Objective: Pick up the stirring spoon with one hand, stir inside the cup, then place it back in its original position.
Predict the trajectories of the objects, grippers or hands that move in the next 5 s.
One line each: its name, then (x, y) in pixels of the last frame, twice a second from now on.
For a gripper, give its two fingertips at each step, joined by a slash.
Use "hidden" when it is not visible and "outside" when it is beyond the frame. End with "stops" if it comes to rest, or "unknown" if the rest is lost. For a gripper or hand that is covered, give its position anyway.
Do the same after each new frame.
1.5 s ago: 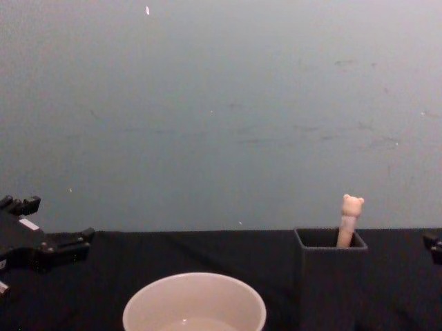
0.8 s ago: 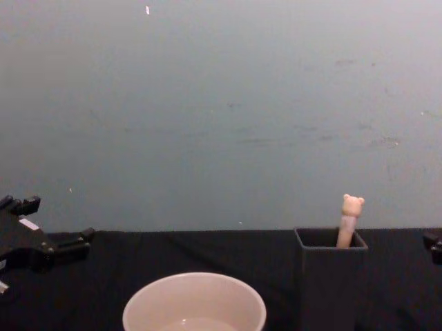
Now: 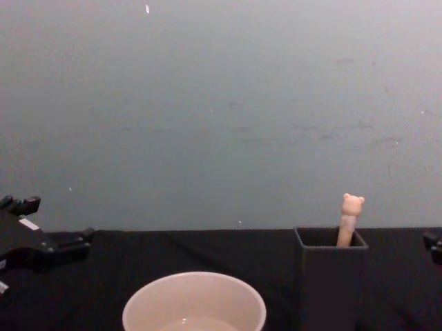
spoon with bear-topped handle: (340, 261) (340, 261) (340, 261) (340, 261) (340, 261) (340, 261) (340, 261) (340, 261) (340, 261) (341, 260) (337, 239)
robot's right gripper: (432, 240)/outside (432, 240)/outside (427, 234)/outside (399, 210)/outside (369, 218)/(404, 208) (337, 219)/(369, 205) (327, 217)/(359, 203) (330, 216)/(357, 203) (338, 212)/(351, 206) (343, 211)/(350, 208) (340, 185)/(348, 181)

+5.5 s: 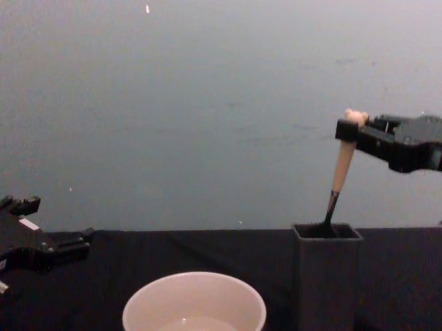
spoon with bear-topped handle: (337, 185) (337, 139) (294, 142) (242, 184) (212, 227) (202, 253) (199, 263) (206, 270) (217, 276) (199, 291) (200, 274)
robot's right gripper: (343, 126)/(351, 121) (348, 77)/(356, 73) (303, 79)/(311, 75) (241, 115)/(250, 110) (205, 176)/(213, 167) (194, 198)/(203, 189) (191, 212)/(200, 202) (201, 211)/(209, 201) (218, 215)/(226, 205) (192, 233)/(200, 221) (184, 218)/(192, 208)

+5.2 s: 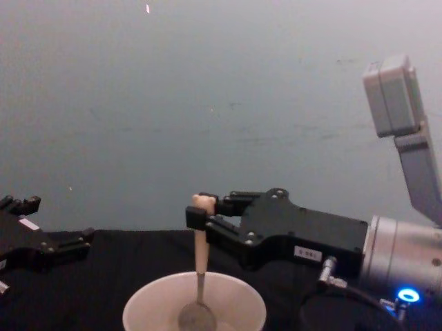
spoon with bear-topped handle: (201, 268) (214, 275) (223, 279) (217, 272) (211, 264) (204, 276) (198, 288) (194, 293) (206, 275) (224, 273) (225, 288)
robot's right gripper: (193, 214)/(201, 205) (220, 214)/(228, 205) (210, 230)/(218, 219) (183, 221)/(192, 211) (203, 211)/(212, 202) (228, 214)/(236, 205) (222, 232)/(230, 222) (184, 235)/(193, 225) (200, 220)/(209, 211) (220, 218)/(229, 208) (222, 231)/(231, 221)

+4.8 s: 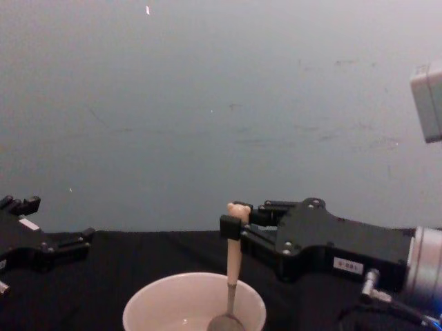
spoon with bear-topped handle: (233, 278) (209, 289) (195, 277) (209, 261) (229, 213) (263, 175) (304, 159) (345, 143) (347, 155) (347, 165) (340, 188)
robot's right gripper: (227, 224)/(236, 214) (202, 237)/(211, 226) (186, 218)/(195, 208) (207, 206)/(216, 197) (223, 165)/(232, 157) (271, 73)/(280, 68) (331, 61)/(339, 55) (352, 83)/(361, 76) (355, 95)/(363, 89) (354, 106)/(362, 99) (345, 129)/(353, 122)

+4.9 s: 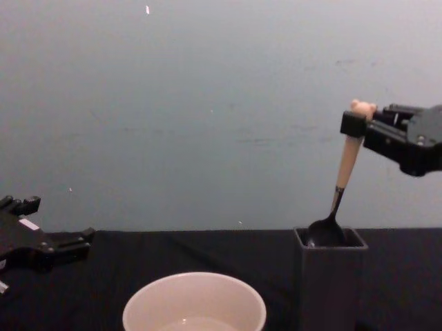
spoon with bear-topped handle: (343, 179) (329, 224) (326, 250) (327, 261) (328, 261) (329, 262) (332, 262) (337, 260) (342, 259) stops
robot's right gripper: (348, 121)/(356, 115) (330, 167)/(337, 160) (324, 195)/(332, 188) (323, 208)/(330, 201) (322, 217)/(330, 209) (317, 219)/(331, 205) (309, 226)/(339, 197) (310, 206)/(345, 176) (375, 139)/(425, 126) (380, 222)/(430, 209) (380, 222)/(430, 209)

